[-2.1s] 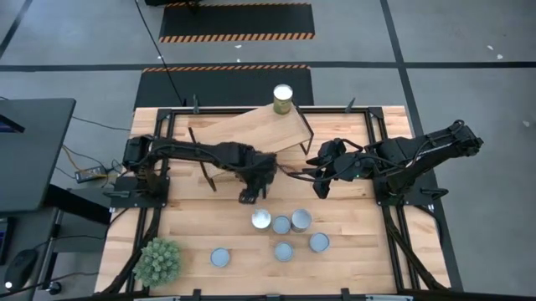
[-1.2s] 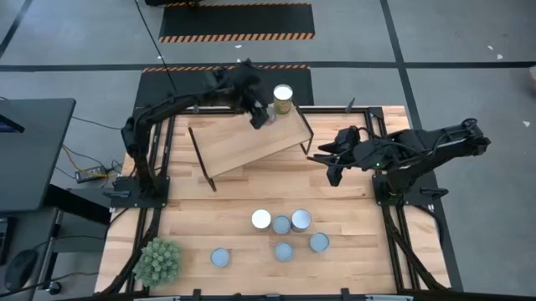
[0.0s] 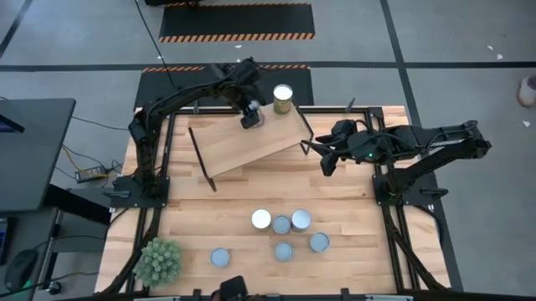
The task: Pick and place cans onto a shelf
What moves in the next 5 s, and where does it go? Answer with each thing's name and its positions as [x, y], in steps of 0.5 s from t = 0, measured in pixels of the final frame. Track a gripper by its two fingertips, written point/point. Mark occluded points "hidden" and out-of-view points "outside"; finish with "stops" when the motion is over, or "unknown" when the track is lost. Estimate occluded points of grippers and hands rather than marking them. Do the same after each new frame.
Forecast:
robot's left gripper: [249, 105]/[256, 121] [255, 97]/[262, 115] [244, 92]/[253, 109] [230, 102]/[236, 114] [240, 109]/[244, 119] [251, 95]/[256, 104] [246, 90]/[251, 100] [244, 96]/[247, 103] [246, 100]/[248, 105] [249, 95]/[252, 101] [253, 89]/[256, 95]
robot's right gripper: [311, 146]/[315, 139] [311, 144]/[316, 138] [311, 143]/[316, 137] [310, 143]/[315, 136] [304, 144]/[309, 137] [301, 144]/[305, 137] [301, 143]/[306, 137] [287, 140]/[292, 133] [272, 126]/[277, 119] [267, 124]/[272, 118] [266, 120]/[270, 114]

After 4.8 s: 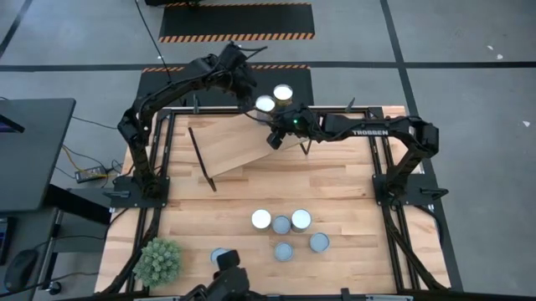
robot's left gripper: [252, 91]/[254, 97] [256, 84]/[259, 90] [252, 80]/[255, 86] [256, 92]/[259, 97] [260, 92]/[263, 98] [259, 89]/[262, 95] [258, 78]/[261, 84] [264, 96]/[266, 103] [261, 170]/[259, 178] [257, 194]/[257, 212] [261, 206]/[261, 228]
robot's right gripper: [267, 122]/[272, 116] [264, 118]/[269, 112] [262, 122]/[267, 116] [271, 121]/[276, 115] [268, 121]/[273, 115] [267, 117]/[272, 111] [271, 126]/[276, 120] [291, 132]/[295, 125] [302, 165]/[304, 157] [305, 166]/[308, 158] [306, 168]/[309, 160]

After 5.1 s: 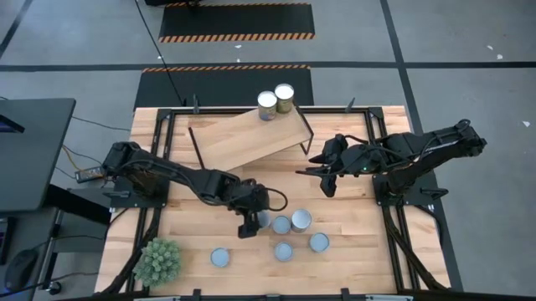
yellow-label can: [261, 220] [261, 220] [261, 220] [262, 220] [267, 196] [260, 132] [249, 113] stops
robot's left gripper: [262, 204]/[262, 227] [266, 207]/[266, 230] [263, 210]/[263, 233] [263, 215]/[263, 233] [265, 189]/[270, 205] [257, 133]/[267, 146] [242, 107]/[251, 120] [243, 105]/[251, 118] [244, 105]/[251, 119] stops
robot's right gripper: [306, 169]/[309, 161] [306, 167]/[309, 160] [306, 167]/[309, 160] [306, 167]/[309, 160] [306, 165]/[310, 157] [307, 162]/[310, 154] [305, 160]/[309, 152] stops

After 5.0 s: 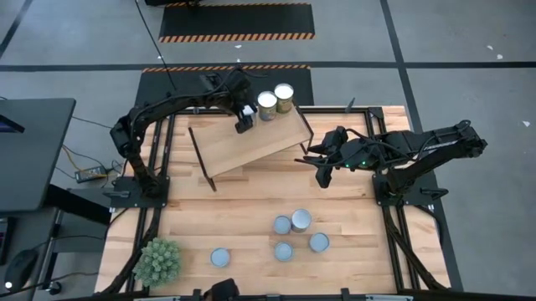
robot's left gripper: [244, 105]/[252, 123] [247, 104]/[253, 123] [249, 100]/[257, 119] [257, 85]/[265, 105] [234, 97]/[241, 117] [225, 94]/[234, 112] [230, 99]/[240, 116] [225, 99]/[235, 117] [227, 119]/[236, 134] [231, 163]/[234, 180] [223, 180]/[224, 197]
robot's right gripper: [304, 157]/[307, 150] [303, 157]/[307, 150] [302, 157]/[306, 149] [302, 157]/[306, 149] [302, 157]/[306, 149] [299, 155]/[303, 147] [299, 155]/[303, 147] [299, 155]/[303, 147] [299, 157]/[303, 149] [295, 170]/[297, 162] [285, 194]/[286, 186]

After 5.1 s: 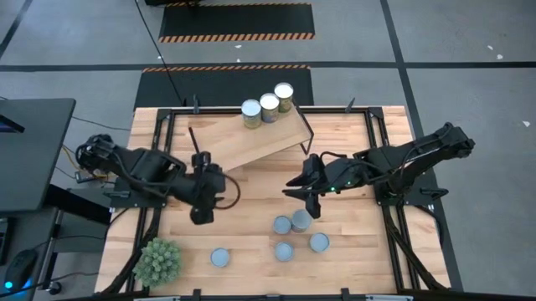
tall silver can: [301, 221] [301, 221] [301, 221] [301, 221] [301, 221] [301, 221] [301, 221] [301, 221] [300, 218] [289, 200] [275, 180]
robot's left gripper: [222, 183]/[223, 198] [215, 217]/[213, 230] [220, 220]/[219, 233] [223, 215]/[223, 228] [223, 211]/[223, 224] [224, 207]/[224, 221] [224, 207]/[224, 221] [223, 210]/[223, 224] [224, 210]/[222, 224] [219, 201]/[218, 214] [219, 181]/[218, 191]
robot's right gripper: [285, 193]/[286, 184] [283, 191]/[285, 183] [294, 213]/[296, 203] [303, 231]/[300, 211] [304, 232]/[297, 209] [302, 233]/[296, 210] [300, 232]/[296, 209] [304, 231]/[298, 208] [299, 228]/[294, 211] [291, 208]/[288, 189] [276, 188]/[274, 168]

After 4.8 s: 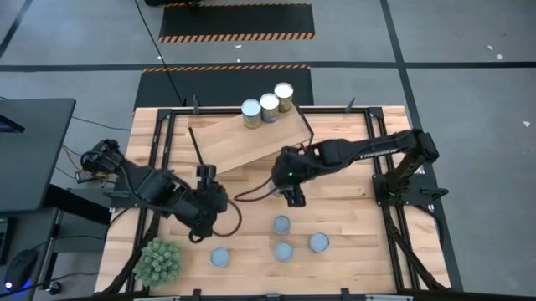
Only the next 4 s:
tall silver can: [279, 186] [268, 171] [260, 160] [252, 149] [250, 146] [252, 144] [252, 143] [252, 143] [245, 142]
robot's left gripper: [225, 195]/[224, 205] [210, 155]/[210, 165] [200, 136]/[200, 147] [209, 138]/[208, 147] [200, 134]/[202, 142] [199, 134]/[201, 142] [206, 136]/[207, 144] [207, 133]/[209, 142] [203, 136]/[205, 144]
robot's right gripper: [279, 193]/[277, 174] [269, 176]/[270, 157] [257, 162]/[260, 145] [250, 152]/[253, 134] [247, 152]/[249, 134] [247, 149]/[248, 129] [248, 146]/[250, 124] [266, 155]/[269, 138] [254, 149]/[258, 140]

